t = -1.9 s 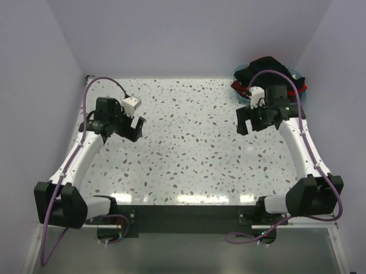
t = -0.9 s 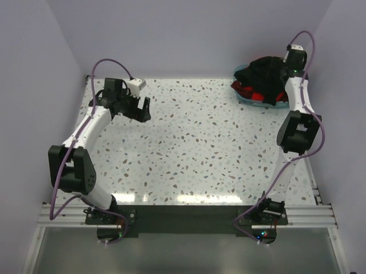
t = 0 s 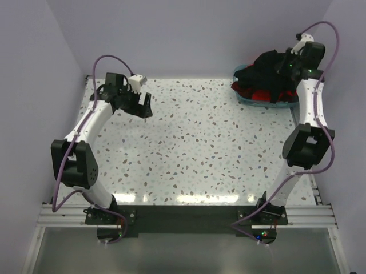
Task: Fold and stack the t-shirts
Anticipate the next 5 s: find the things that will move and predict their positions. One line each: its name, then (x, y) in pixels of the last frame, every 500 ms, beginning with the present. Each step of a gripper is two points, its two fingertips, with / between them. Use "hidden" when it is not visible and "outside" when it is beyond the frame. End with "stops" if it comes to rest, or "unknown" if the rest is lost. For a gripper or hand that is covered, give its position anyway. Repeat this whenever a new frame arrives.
black t-shirt: (269, 74) (263, 69) (235, 98) (207, 128) (189, 147) (189, 147) (184, 141) (181, 118) (185, 95) (188, 84) (181, 73)
robot's left gripper: (137, 109)/(152, 114) (119, 104)/(133, 105) (116, 96)/(132, 100) (121, 122)/(134, 131) (128, 160)/(133, 175) (126, 166)/(131, 182) (129, 163)/(129, 163) (115, 94)/(115, 94) (99, 70)/(99, 70) (86, 54)/(86, 54) (98, 32)/(98, 32)
robot's right gripper: (276, 67)/(277, 67) (250, 46)/(251, 46) (225, 35)/(226, 34) (231, 120)/(244, 116) (237, 165)/(246, 157) (238, 172)/(241, 168) (234, 148)/(234, 148) (244, 77)/(244, 77) (266, 45)/(266, 45) (277, 30)/(277, 30) (256, 10)/(256, 10)

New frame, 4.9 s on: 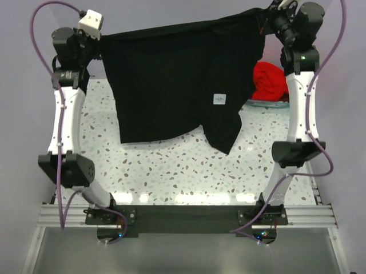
black t-shirt: (181, 80) (177, 21) (176, 83) (179, 108) (182, 125) (183, 130) stops
robot's left gripper: (97, 38)/(97, 38) outside (116, 111)/(116, 111) (119, 135)/(119, 135) (118, 152)/(118, 153) (128, 125)/(133, 136) (145, 135)/(150, 146) (128, 134)/(136, 142) (127, 133)/(135, 140) (127, 135)/(135, 142) (179, 134)/(181, 149)
robot's right gripper: (259, 11)/(259, 11) outside (236, 93)/(236, 93) (239, 135)/(239, 135) (237, 154)/(239, 152) (237, 156)/(240, 152) (229, 181)/(230, 175) (222, 183)/(222, 181) (216, 155)/(216, 154) (226, 142)/(231, 137) (230, 166)/(236, 161)

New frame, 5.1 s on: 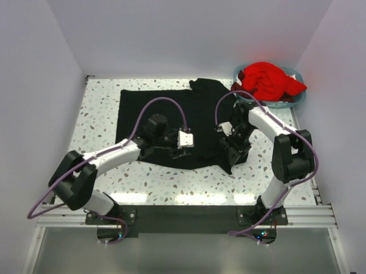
black t-shirt: (182, 128) (182, 128) (182, 129) (184, 135) (184, 136) (184, 136) (184, 136) (184, 136) (179, 143) stops
robot's left gripper: (190, 138)/(190, 153) (209, 148)/(207, 160) (210, 157)/(210, 157) (203, 188)/(202, 191) (166, 139)/(165, 148) (126, 130)/(127, 139) (127, 134)/(126, 141) (126, 144)/(126, 145) (117, 182)/(116, 184) (120, 147)/(121, 155) (123, 130)/(128, 134)
robot's right gripper: (232, 165)/(238, 161) (232, 159)/(239, 158) (235, 160)/(235, 160) (244, 173)/(250, 170) (233, 171)/(237, 167) (232, 170)/(236, 167) (236, 171)/(240, 167) (238, 171)/(242, 167) (244, 175)/(248, 170) (243, 173)/(246, 169) (245, 185)/(246, 181)

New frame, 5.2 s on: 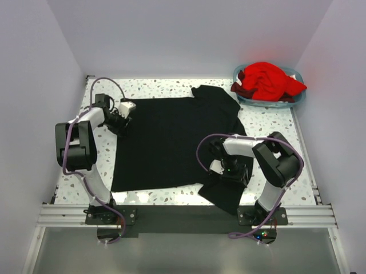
black t-shirt: (180, 146) (179, 145) (177, 144) (175, 143) stops
robot's left gripper: (122, 132)/(127, 136) (109, 136)/(116, 140) (114, 127)/(121, 130) (117, 113)/(124, 115) (121, 99)/(130, 104) (120, 100)/(129, 103) (125, 104)/(134, 107) (129, 103)/(138, 107) (129, 103)/(138, 107) (124, 108)/(130, 110) (119, 110)/(128, 114)
robot's right gripper: (245, 187)/(246, 183) (227, 153)/(229, 149) (226, 138)/(228, 137) (222, 142)/(225, 139) (218, 98)/(227, 93) (214, 102)/(222, 98) (226, 106)/(232, 103) (234, 121)/(238, 120) (230, 118)/(235, 116) (238, 119)/(238, 119) (232, 115)/(239, 111)

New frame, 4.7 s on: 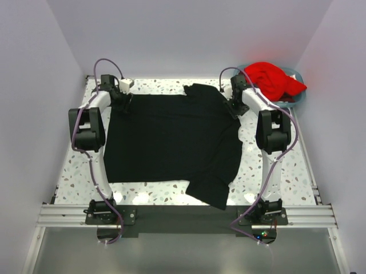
black t-shirt: (174, 142) (174, 142) (174, 143) (172, 150) (170, 154) stops
robot's left gripper: (121, 108)/(130, 111) (116, 108)/(126, 112) (117, 125)/(127, 129) (111, 133)/(121, 137) (111, 125)/(121, 129) (111, 105)/(123, 109) (111, 102)/(123, 105) (106, 98)/(118, 100) (109, 99)/(116, 103) (114, 102)/(117, 103) (116, 102)/(116, 102)
robot's right gripper: (235, 119)/(241, 115) (237, 126)/(241, 123) (237, 152)/(239, 150) (239, 164)/(241, 162) (225, 138)/(229, 134) (216, 103)/(222, 100) (210, 97)/(218, 95) (209, 99)/(210, 98) (208, 99)/(208, 99) (209, 98)/(209, 98) (209, 94)/(209, 94)

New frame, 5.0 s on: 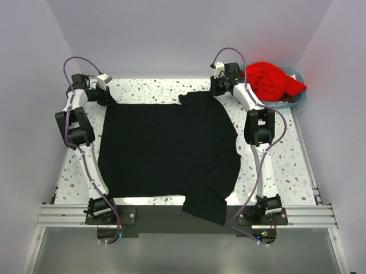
black t-shirt: (170, 154) (169, 152) (169, 152) (169, 154) (170, 158) (171, 163) stops
robot's left gripper: (116, 102)/(116, 102) (114, 99)/(114, 99) (110, 100)/(110, 100) (105, 106)/(105, 106) (103, 119)/(103, 119) (104, 126)/(104, 126) (105, 137)/(105, 137) (106, 139)/(106, 139) (105, 138)/(107, 143) (155, 114)/(157, 123) (179, 124)/(184, 128)
robot's right gripper: (209, 94)/(209, 94) (209, 92)/(209, 92) (212, 90)/(212, 90) (216, 96)/(216, 96) (221, 107)/(221, 107) (223, 126)/(223, 126) (222, 134)/(222, 134) (223, 135)/(223, 135) (219, 144)/(222, 143) (220, 138)/(225, 135) (218, 139)/(224, 138)

